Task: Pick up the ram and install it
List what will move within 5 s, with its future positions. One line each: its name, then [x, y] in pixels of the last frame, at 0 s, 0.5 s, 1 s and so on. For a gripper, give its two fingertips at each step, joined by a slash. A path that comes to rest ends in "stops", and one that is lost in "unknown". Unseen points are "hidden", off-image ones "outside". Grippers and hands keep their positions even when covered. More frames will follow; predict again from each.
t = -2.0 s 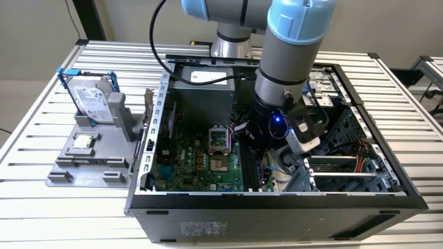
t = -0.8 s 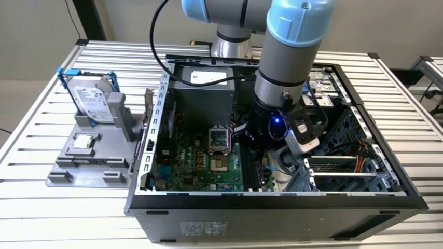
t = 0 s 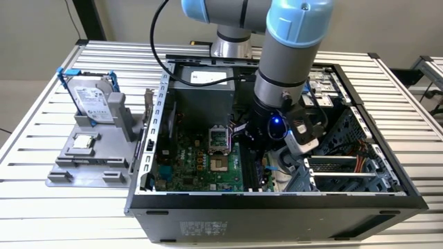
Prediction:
gripper: [258, 159]/[258, 159] [258, 159]/[258, 159] [257, 160]/[257, 160] [257, 160]/[257, 160] [278, 156]/[239, 156] [278, 156]/[239, 155] [280, 151]/[240, 150] [281, 148]/[241, 146] [260, 150]/[260, 150] stops

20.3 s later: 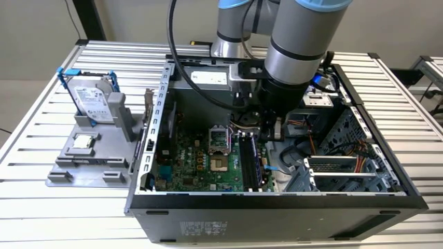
gripper: [262, 141]/[262, 141] [262, 141]/[262, 141] [261, 142]/[261, 142] [260, 144]/[260, 144] [259, 146]/[259, 146] [259, 147]/[259, 147] [259, 147]/[259, 147] [259, 148]/[259, 148] [259, 150]/[259, 150] [258, 151]/[258, 151] [258, 153]/[258, 153]

